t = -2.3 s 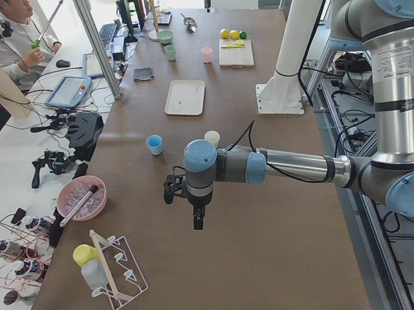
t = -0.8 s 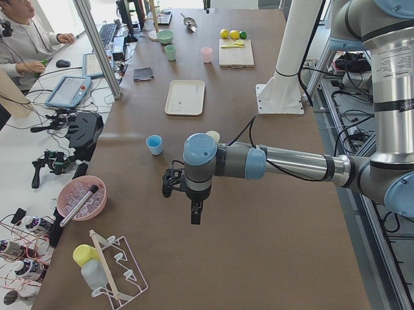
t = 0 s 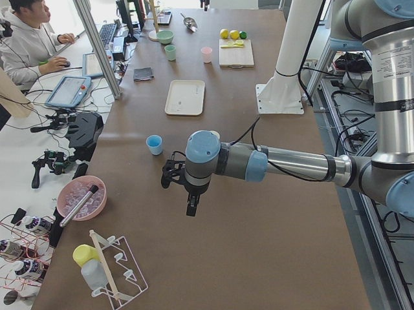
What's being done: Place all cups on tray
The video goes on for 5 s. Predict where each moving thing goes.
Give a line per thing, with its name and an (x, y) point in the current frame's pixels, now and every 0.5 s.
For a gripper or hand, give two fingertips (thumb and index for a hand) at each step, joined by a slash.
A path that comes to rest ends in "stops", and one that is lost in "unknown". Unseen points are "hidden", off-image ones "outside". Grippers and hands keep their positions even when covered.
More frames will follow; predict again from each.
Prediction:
pink cup: (206, 55) (206, 55) (206, 55) (206, 55) (206, 55) (203, 56) (198, 58) (194, 72) (193, 77) (193, 81) (193, 83)
pale yellow cup: (212, 140) hidden hidden hidden (212, 140) (212, 140) (212, 140) (212, 140) (209, 132) (206, 123) (201, 114)
robot's left gripper: (191, 212)/(196, 189) (193, 192)/(198, 171) (192, 174)/(195, 153) (190, 164)/(192, 145) (191, 160)/(193, 142) (194, 156)/(195, 139) (204, 151)/(204, 136) (208, 149)/(209, 136) (210, 148)/(210, 140) (211, 139)/(211, 138) (198, 110)/(198, 110)
robot's right gripper: (205, 14)/(202, 11) (204, 18)/(200, 16) (204, 37)/(203, 35) (206, 49)/(205, 46) (205, 53)/(204, 50) (206, 53)/(206, 53) (197, 56)/(197, 56) (193, 70)/(193, 70) (193, 76)/(193, 76) (192, 78)/(191, 76) (180, 57)/(180, 53)

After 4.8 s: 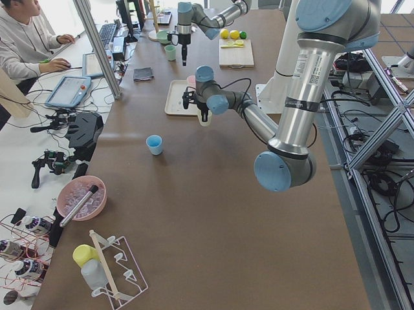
green cup: (170, 52) (170, 52) (170, 52) (170, 52) (170, 52) (171, 53) (173, 53) (173, 59) (174, 65) (175, 70) (177, 75)
pale yellow cup: (204, 117) (196, 110) (187, 103) (185, 101) (186, 101) hidden hidden hidden (186, 101) stops
blue cup: (155, 145) (155, 145) (155, 145) (155, 145) (155, 145) (155, 145) (155, 145) (155, 145) (155, 145) (157, 134) (161, 121)
human hand (person's left) on the right: (69, 42)/(75, 41) (69, 42)/(75, 41) (69, 42)/(75, 41) (69, 42)/(75, 41) (69, 42)/(75, 41) (69, 42)/(75, 41) (69, 42)/(75, 41) (69, 42)/(75, 41) (69, 42)/(75, 41) (63, 36)/(68, 34) (55, 29)/(59, 25)
robot's left gripper: (204, 120)/(204, 120) (189, 101)/(189, 101) (183, 104)/(183, 100) (184, 105)/(183, 93) (184, 105)/(183, 93) (180, 112)/(179, 100) (155, 136)/(160, 123) (143, 152)/(148, 138) (146, 156)/(150, 142) (149, 157)/(153, 145) (150, 141)/(151, 138)
robot's right gripper: (184, 66)/(184, 62) (175, 47)/(175, 42) (175, 44)/(175, 39) (174, 47)/(175, 42) (172, 50)/(175, 45) (174, 53)/(176, 49) (175, 52)/(175, 52) (171, 53)/(171, 53) (176, 63)/(176, 63) (176, 68)/(176, 68) (180, 74)/(180, 74)

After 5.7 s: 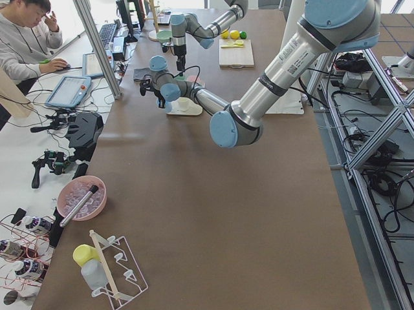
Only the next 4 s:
blue cup: (166, 104) (172, 99) stops
human hand (person's left) on the right: (45, 20)/(47, 14) (45, 21)/(47, 14) (48, 33)/(50, 29) (51, 47)/(55, 47) (52, 53)/(56, 54) stops
robot's left gripper: (163, 109)/(163, 108) (172, 103)/(172, 102) (163, 116)/(164, 104) (159, 129)/(162, 115) (156, 149)/(164, 134) (163, 185)/(174, 168) (173, 199)/(184, 181) stops
robot's right gripper: (182, 78)/(183, 74) (181, 76)/(183, 71) (177, 70)/(180, 65) (173, 56)/(176, 52) (174, 37)/(175, 34) (186, 23)/(185, 19) (194, 19)/(193, 15) stops

